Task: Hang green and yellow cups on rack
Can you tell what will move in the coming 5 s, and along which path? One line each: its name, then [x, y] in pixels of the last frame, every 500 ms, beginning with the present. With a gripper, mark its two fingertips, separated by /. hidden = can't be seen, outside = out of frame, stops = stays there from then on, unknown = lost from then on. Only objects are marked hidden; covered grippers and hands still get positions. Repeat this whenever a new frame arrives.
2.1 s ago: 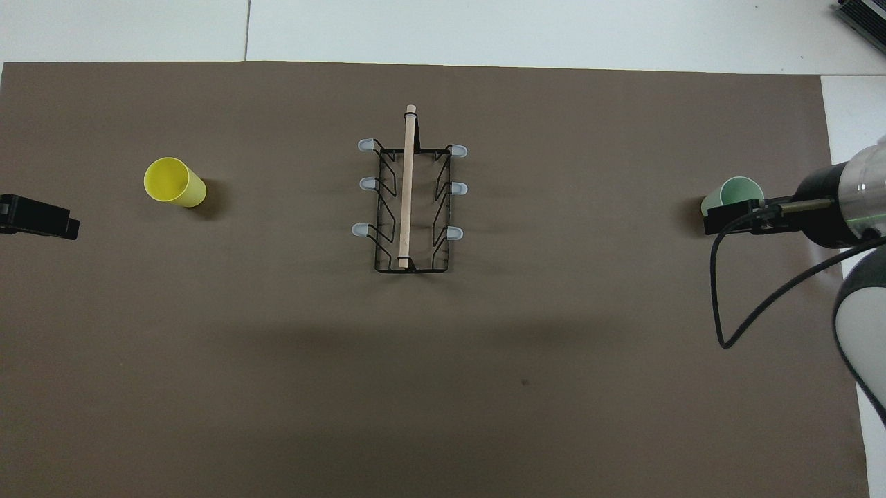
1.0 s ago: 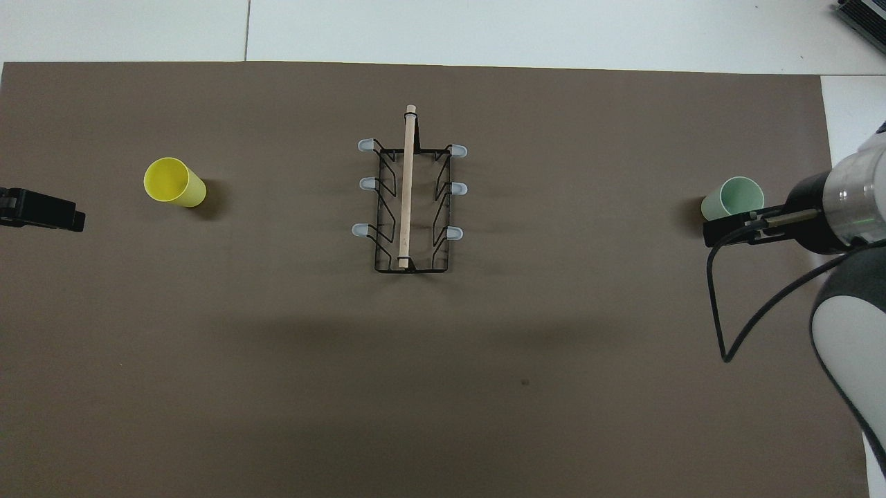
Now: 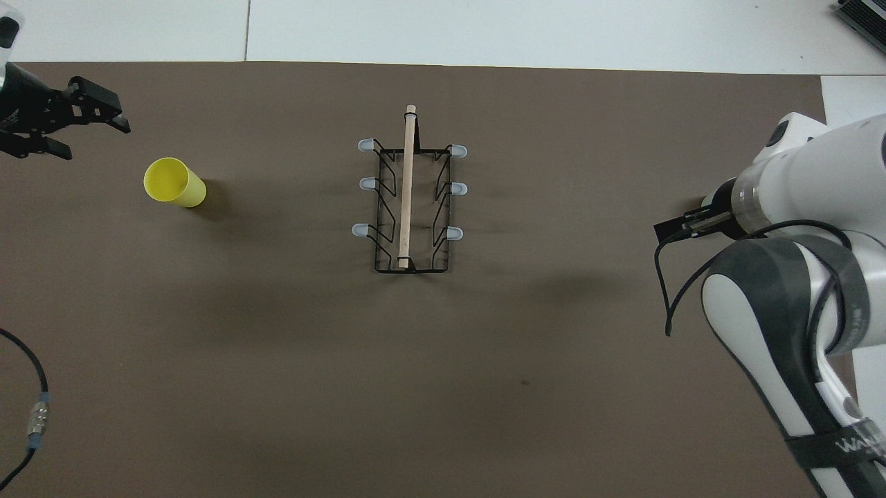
yellow cup: [174, 183] [174, 183] [174, 183] [174, 183] [174, 183] [174, 183] [179, 179] [181, 165] [198, 138] [222, 128] [241, 135]
robot's left gripper: [122, 126]/[68, 152] [137, 116]/[101, 155] [132, 116]/[122, 166] [137, 144]/[135, 192] [140, 158]/[148, 204] [162, 165]/[177, 208] [179, 159]/[198, 200] [191, 159]/[205, 188] [200, 123]/[213, 158] [228, 99]/[231, 139] [243, 111]/[231, 150]
robot's right gripper: [724, 214]/[666, 231] [743, 202]/[695, 241] [760, 203]/[726, 254] [718, 196]/[707, 251] [696, 190]/[700, 242] [670, 193]/[686, 238] [676, 195]/[695, 239] [692, 197]/[710, 240] [706, 191]/[725, 234] [711, 185]/[732, 226] [715, 186]/[734, 226]

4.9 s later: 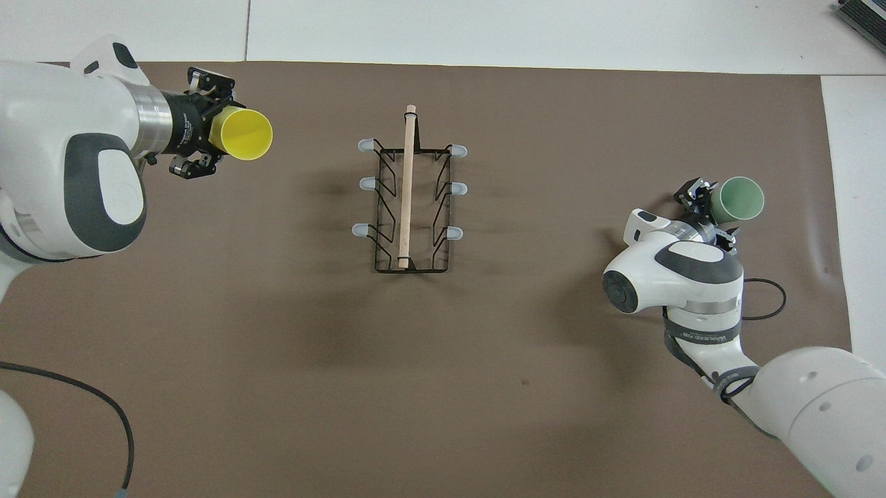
yellow cup: [239, 133] [256, 152] hidden [307, 196] [325, 207] [347, 221] [362, 231] stops
green cup: [734, 201] [740, 203] [736, 202] [718, 209] hidden hidden [575, 202] [562, 172] [558, 158] [543, 172] [486, 183]
robot's left gripper: [241, 108]/[231, 148] [276, 137]/[254, 172] [293, 157]/[268, 190] [324, 178]/[291, 205] [345, 191]/[313, 217] [357, 199]/[324, 224] [371, 200]/[328, 238] [329, 169]/[273, 198] [229, 147]/[165, 163] [137, 158]/[69, 169] [103, 170]/[35, 178]
robot's right gripper: [714, 186]/[734, 227] [721, 189]/[736, 217] [716, 186]/[731, 215] [697, 193]/[701, 227] [676, 195]/[668, 232] [629, 184]/[610, 222] [571, 180]/[547, 213] [558, 148]/[529, 180] [557, 133]/[535, 170] [538, 147]/[517, 181] [478, 161]/[453, 191]

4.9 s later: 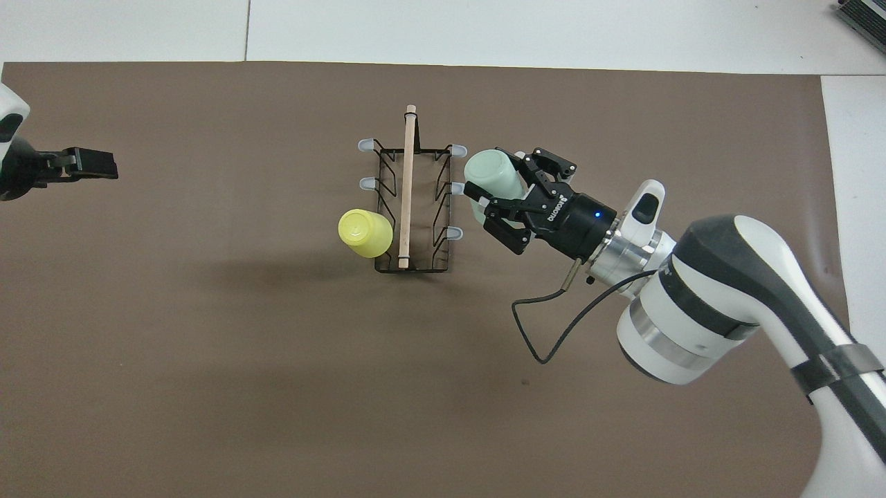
green cup: [494, 181] [460, 189] [442, 203] [440, 219] [442, 223] [443, 227] [444, 231] [447, 234] stops
robot's left gripper: [108, 169]/[40, 178] [88, 178]/[18, 183] [91, 182]/[22, 186] [83, 205]/[11, 205] [76, 219]/[3, 212] stops
robot's right gripper: [490, 155]/[466, 186] [459, 167]/[434, 196] [441, 180]/[415, 207] [438, 197]/[414, 223] [439, 201]/[415, 227] [454, 202]/[419, 238] [445, 197]/[405, 234] [445, 203]/[403, 238] [471, 197]/[425, 233] [487, 173]/[446, 219] [524, 144]/[493, 197]

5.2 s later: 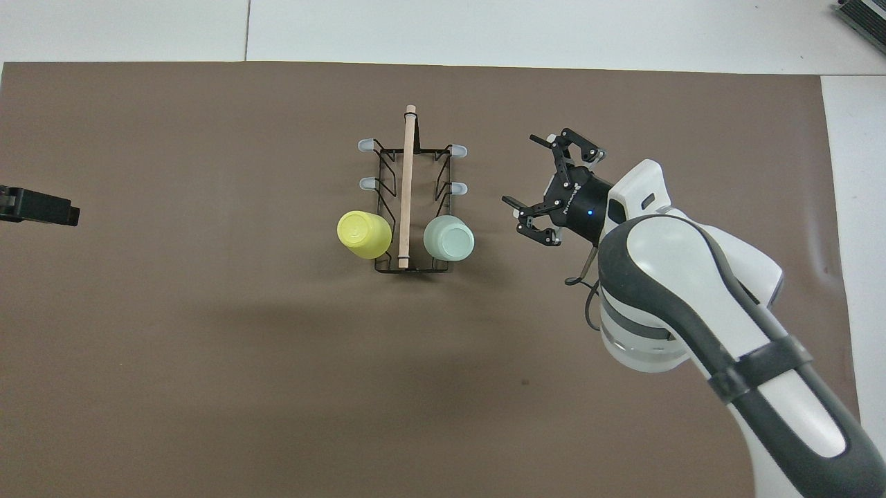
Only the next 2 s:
robot's left gripper: [68, 215]/outside [68, 220]/outside [89, 228]/[13, 216] [82, 229]/[6, 218] [80, 233]/[5, 223]
robot's right gripper: [534, 141]/[511, 196] [621, 171]/[621, 229] [690, 206]/[682, 260] [729, 227]/[699, 269] [719, 237]/[672, 264]

